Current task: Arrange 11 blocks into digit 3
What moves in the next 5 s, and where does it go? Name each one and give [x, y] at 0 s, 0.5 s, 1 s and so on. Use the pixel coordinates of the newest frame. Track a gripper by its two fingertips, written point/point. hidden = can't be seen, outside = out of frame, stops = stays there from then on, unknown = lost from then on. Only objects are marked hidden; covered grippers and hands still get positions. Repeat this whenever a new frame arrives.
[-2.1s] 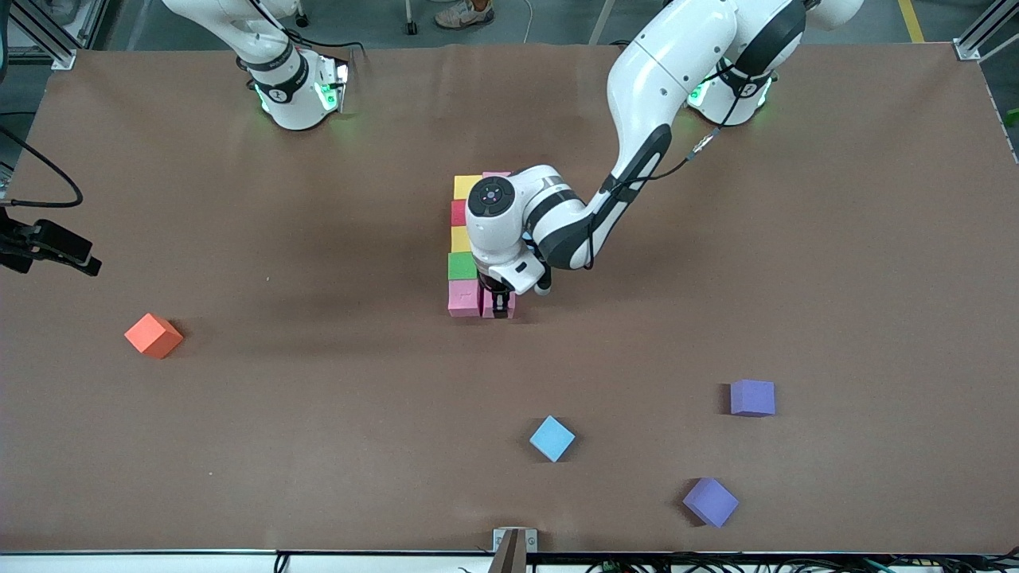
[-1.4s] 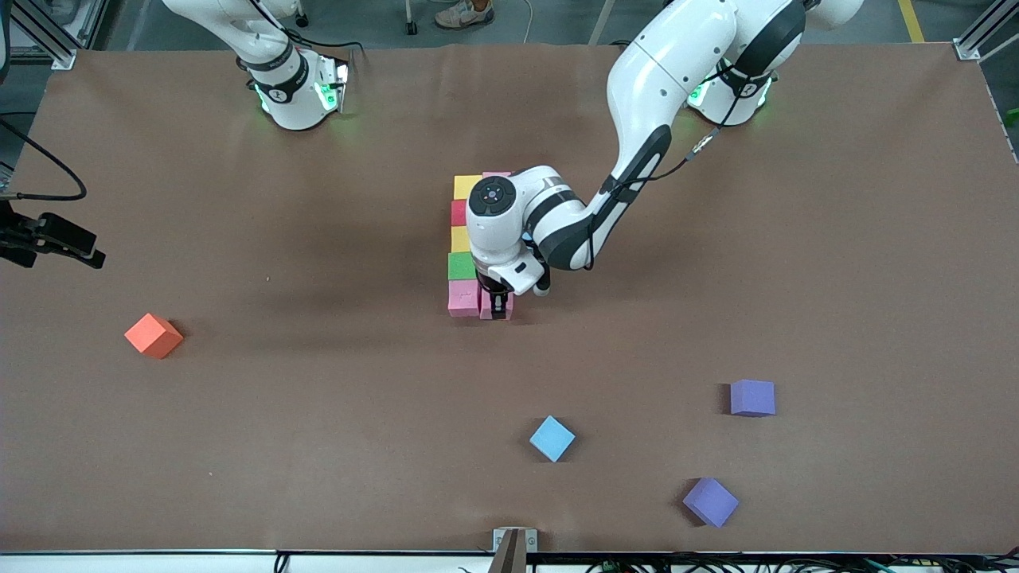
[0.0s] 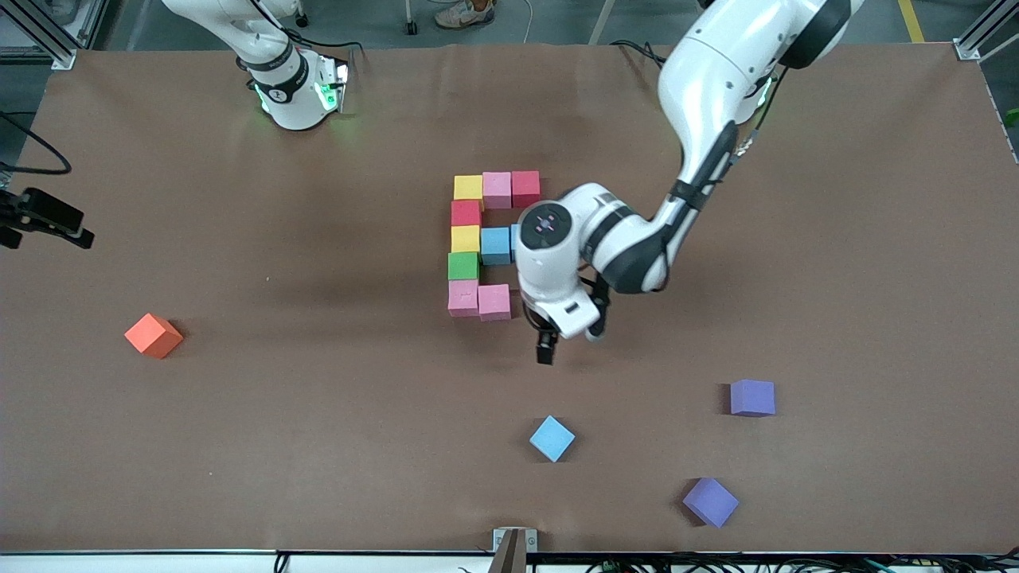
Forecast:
purple cube: [753, 398] [753, 398] [753, 398] [753, 398] [753, 398] [751, 398] [744, 395] [711, 379] [651, 356] [584, 336] [555, 322]
robot's left gripper: [547, 357]/[554, 316] [625, 393]/[646, 353] [676, 405]/[712, 376] [717, 396]/[762, 383] [745, 402]/[793, 396] [728, 406]/[773, 401] [741, 406]/[756, 405] [722, 387]/[733, 382] [649, 362]/[654, 351] [581, 340]/[582, 328] [547, 320]/[546, 308]
robot's right gripper: [24, 243]/[90, 243] outside/[50, 246] outside/[61, 259] outside/[47, 256] outside/[48, 255] outside/[52, 254] outside/[59, 256] outside/[55, 263] [12, 267]/[82, 267] outside/[67, 266] [13, 267]/[81, 268]

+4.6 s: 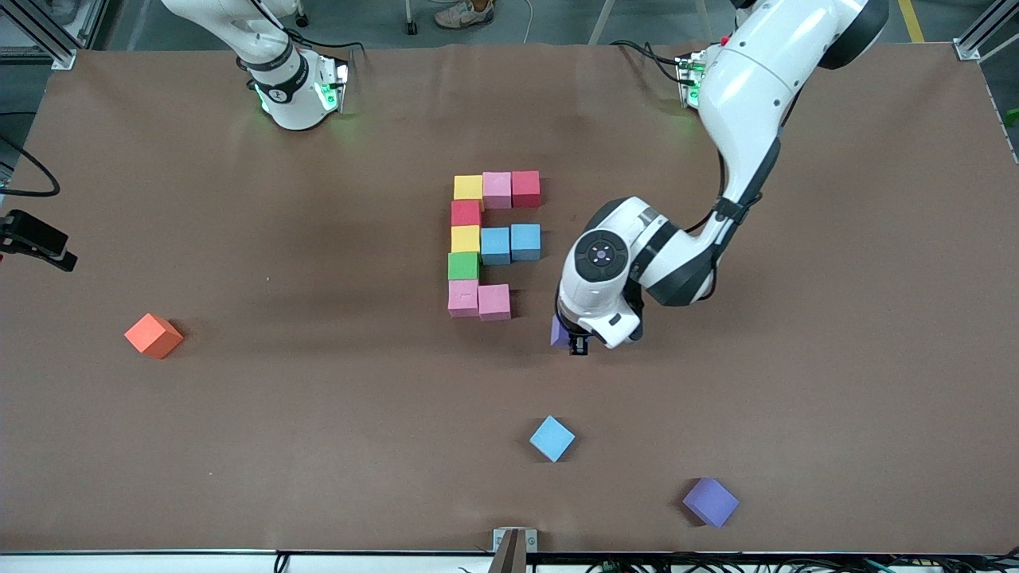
purple cube: [568, 331] [551, 319] [534, 307] [526, 301] stops
robot's left gripper: [573, 338]/[573, 326] [541, 315]/[540, 303] [533, 307]/[531, 297] [530, 307]/[529, 296] [530, 319]/[525, 281] [526, 322]/[525, 281] [625, 376]/[631, 328] [744, 393]/[757, 341] [805, 319]/[837, 278] [848, 234]/[903, 216] [871, 211]/[935, 199]
robot's right gripper: [4, 264]/[73, 266] [12, 268]/[81, 269] [14, 267]/[81, 268] [12, 267]/[80, 268] [13, 267]/[81, 268] [13, 267]/[81, 268] [10, 265]/[79, 266] [12, 265]/[81, 265] [21, 265]/[90, 264] [28, 267]/[96, 266] [32, 266]/[99, 266]

